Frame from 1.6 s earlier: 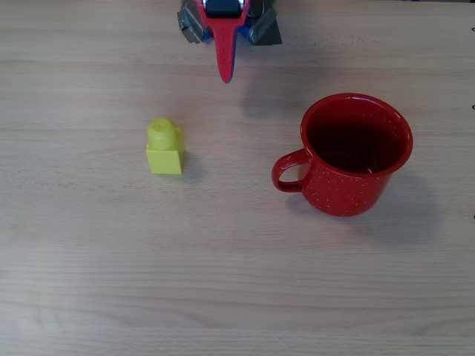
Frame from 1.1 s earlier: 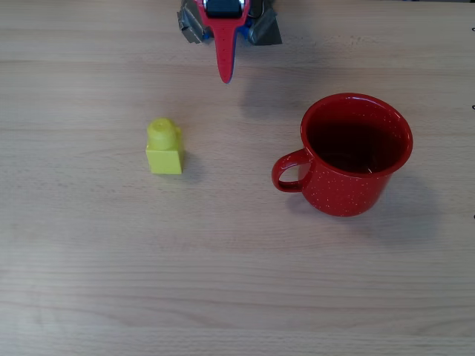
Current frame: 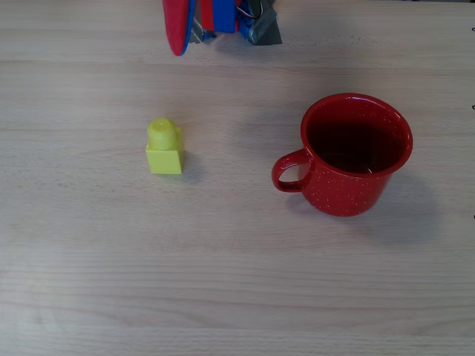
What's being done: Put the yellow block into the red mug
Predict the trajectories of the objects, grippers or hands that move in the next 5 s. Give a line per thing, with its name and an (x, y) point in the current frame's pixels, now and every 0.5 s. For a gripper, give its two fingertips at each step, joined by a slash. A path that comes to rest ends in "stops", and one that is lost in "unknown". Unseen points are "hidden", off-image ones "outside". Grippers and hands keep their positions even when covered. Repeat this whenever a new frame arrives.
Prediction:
yellow block: (165, 148) (165, 148) (165, 148) (165, 145) (165, 142) (165, 140) (163, 137) (162, 117) (217, 65) (314, 27) (373, 32)
red and blue gripper: (177, 54)/(181, 54) (165, 87)/(173, 71) (153, 120)/(165, 88) (157, 138)/(166, 105) (164, 152)/(169, 123) (168, 161)/(171, 134) (165, 159)/(168, 131) (162, 140)/(167, 113) (223, 91)/(222, 65) (328, 45)/(312, 30) (393, 48)/(367, 32)

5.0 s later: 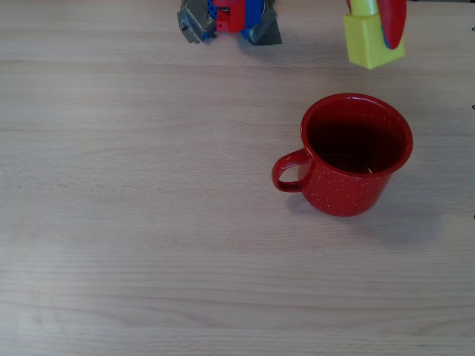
yellow block: (373, 32) (362, 81) (351, 125) (346, 152) (344, 158) stops
red and blue gripper: (393, 48)/(367, 32) (380, 100)/(356, 80) (372, 143)/(347, 119) (383, 151)/(347, 123) (354, 135)/(341, 126) (303, 105)/(300, 104) (251, 73)/(251, 77) (228, 48)/(230, 53) (227, 45)/(228, 48) (226, 69)/(227, 70) (227, 80)/(228, 79)

